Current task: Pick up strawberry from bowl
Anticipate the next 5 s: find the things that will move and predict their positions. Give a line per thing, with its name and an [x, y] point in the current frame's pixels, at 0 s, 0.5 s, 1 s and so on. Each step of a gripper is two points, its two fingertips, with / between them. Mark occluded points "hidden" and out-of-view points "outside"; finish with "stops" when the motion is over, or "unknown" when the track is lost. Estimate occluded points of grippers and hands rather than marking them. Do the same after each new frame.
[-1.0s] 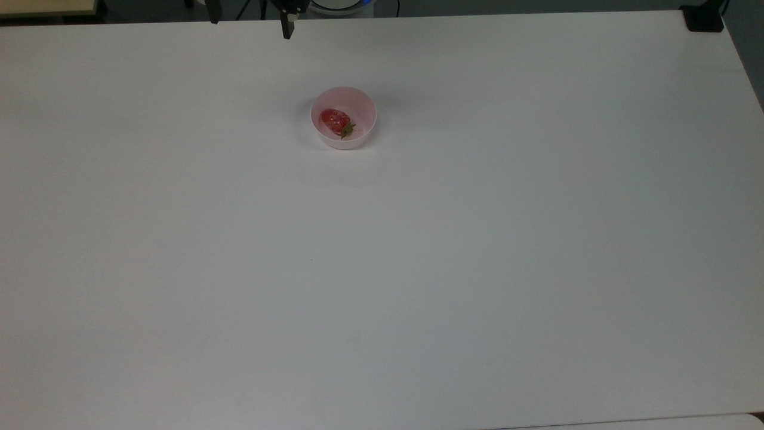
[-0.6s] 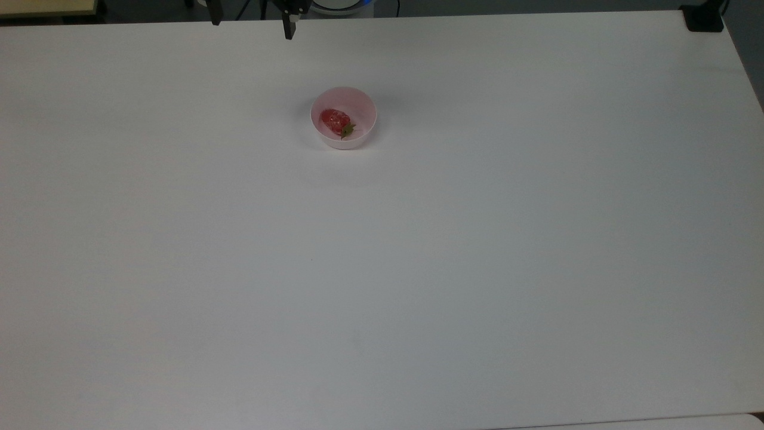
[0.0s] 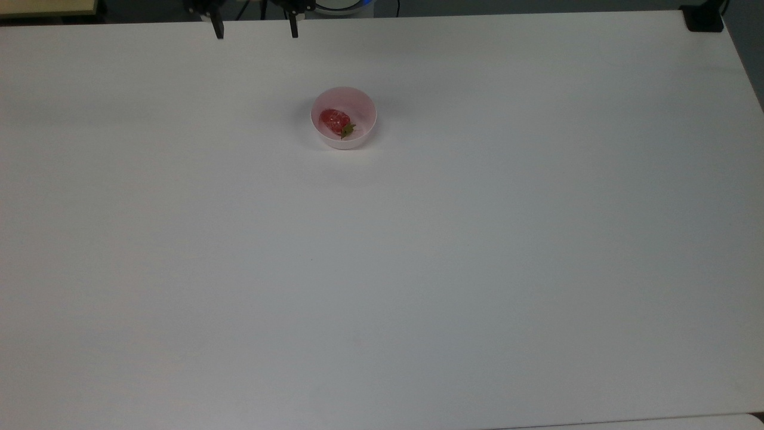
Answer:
red strawberry: [338, 123] [338, 123] [338, 123] [338, 123] [338, 123] [338, 123] [340, 125] [341, 124] [324, 110] [240, 108] [178, 121]
black two-finger gripper: [221, 38]/[295, 38] [252, 76]/[312, 63] [302, 101]/[346, 88] [328, 123]/[369, 114] [321, 125]/[361, 116] [323, 127]/[357, 118] [330, 128]/[354, 121] [331, 125]/[352, 118] [312, 109]/[334, 103] [227, 103]/[252, 101] [166, 115]/[192, 115]

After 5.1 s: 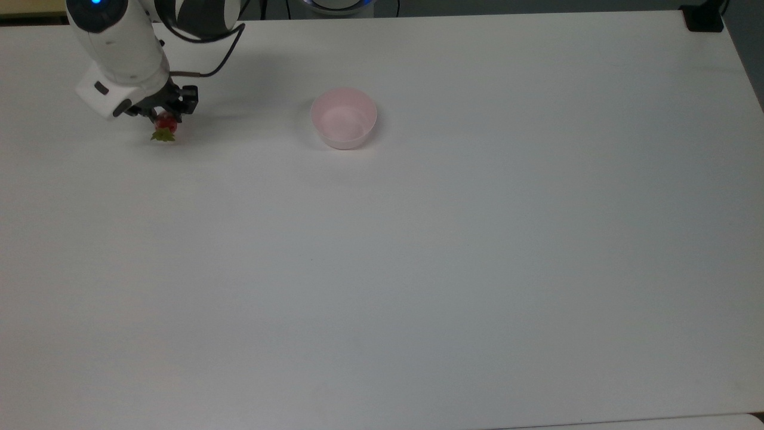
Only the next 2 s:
black two-finger gripper: [154, 121]/[180, 121] [150, 130]/[187, 129] [120, 114]/[182, 118] [170, 64]/[237, 80] [222, 23]/[290, 42]

